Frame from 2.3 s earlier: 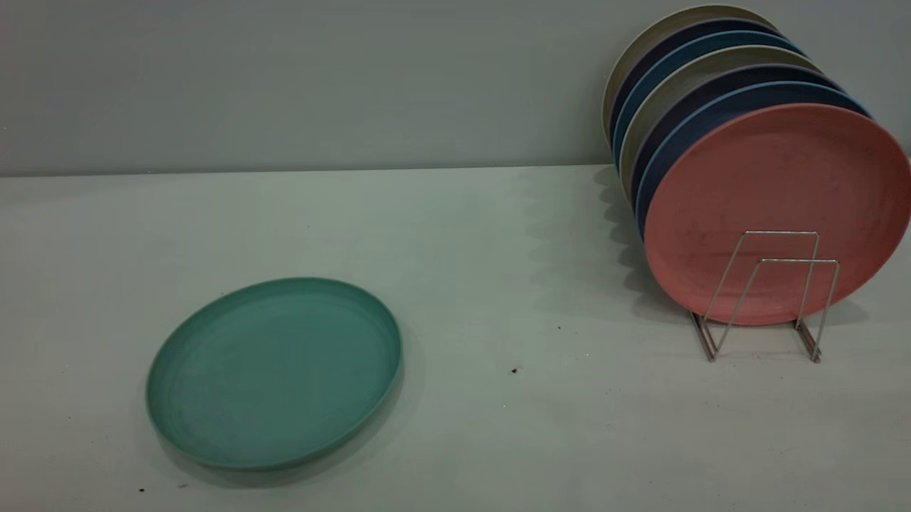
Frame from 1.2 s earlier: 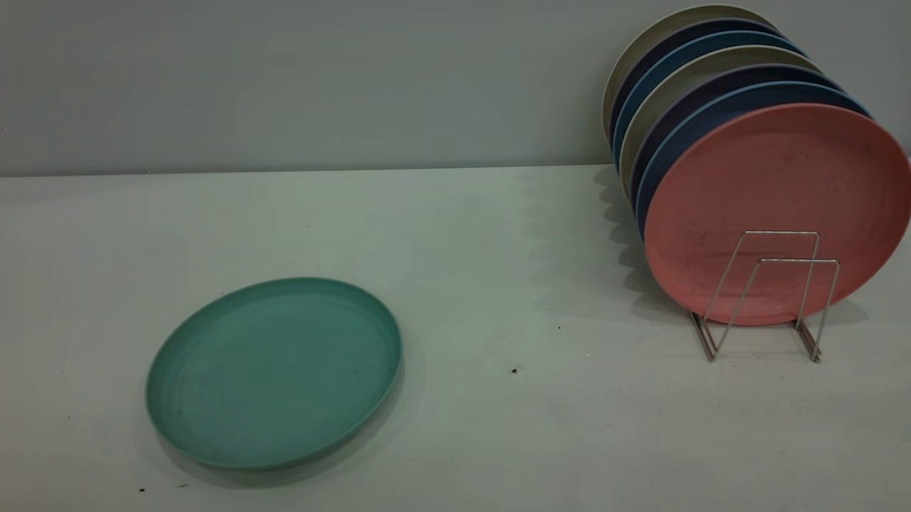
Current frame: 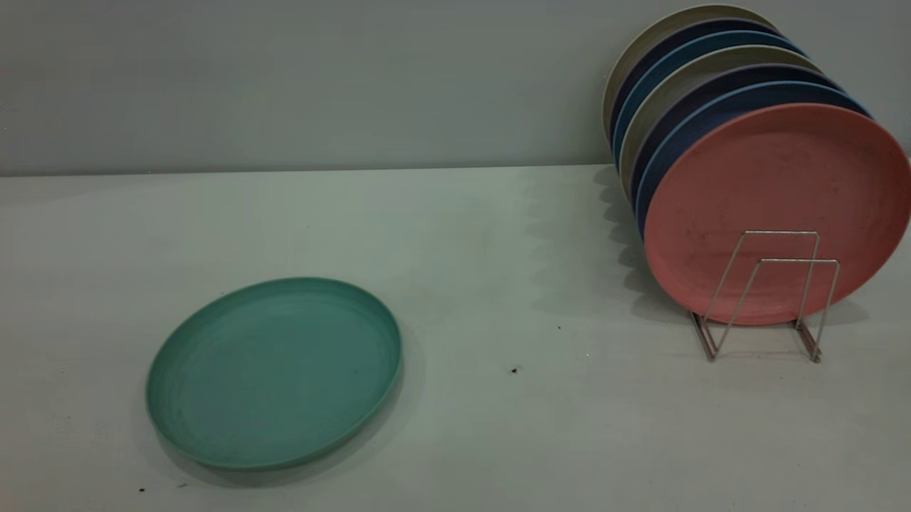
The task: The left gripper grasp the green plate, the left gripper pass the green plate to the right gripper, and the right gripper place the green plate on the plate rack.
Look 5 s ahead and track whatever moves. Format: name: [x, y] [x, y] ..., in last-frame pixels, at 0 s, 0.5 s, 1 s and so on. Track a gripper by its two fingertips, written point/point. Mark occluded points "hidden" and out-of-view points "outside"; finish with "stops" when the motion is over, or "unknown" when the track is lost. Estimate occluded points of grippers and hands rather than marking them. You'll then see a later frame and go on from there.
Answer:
green plate: [275, 373] [275, 373] [275, 373] [275, 373] [275, 373] [295, 374] [347, 339] [405, 309] [451, 297] [447, 282] [463, 233]
robot's left gripper: outside outside [52, 236]/[119, 231] [96, 340]/[155, 332] [162, 378]/[215, 362] [197, 388]/[207, 384] [250, 353]/[251, 352] [292, 317]/[293, 316] [350, 312]/[351, 311] [342, 321]/[368, 293] [286, 252]/[316, 219]
robot's right gripper: outside outside [570, 240]/[627, 244] [468, 262]/[521, 273] [465, 266]/[517, 278] [463, 268]/[515, 283] [510, 258]/[552, 285] [507, 245]/[547, 274] [515, 251]/[540, 269] [531, 265]/[538, 269] [540, 219]/[547, 223]

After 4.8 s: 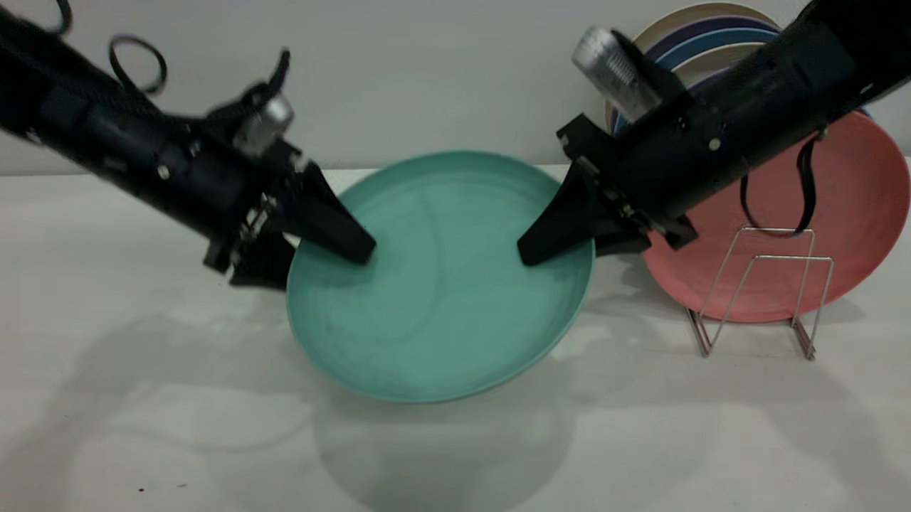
green plate: [441, 276] [498, 191] [605, 127] [749, 107] [798, 106] [795, 121] [786, 149] [778, 176] [781, 224] [785, 238] [786, 239]
robot's left gripper: [333, 292]/[368, 254] [227, 220]/[251, 188] [214, 202]/[237, 168] [214, 204]/[236, 167] [214, 204]/[236, 167] [214, 204]/[236, 167] [214, 204]/[236, 167] [214, 205]/[236, 167] [212, 200]/[232, 158] outside outside
robot's right gripper: [530, 255]/[536, 259] [583, 155]/[589, 158] [684, 33]/[684, 25] [793, 20]/[792, 11] [870, 3]/outside [850, 37]/[851, 28] [843, 55]/[844, 46] [830, 64]/[834, 41] [847, 80]/[846, 48] outside outside

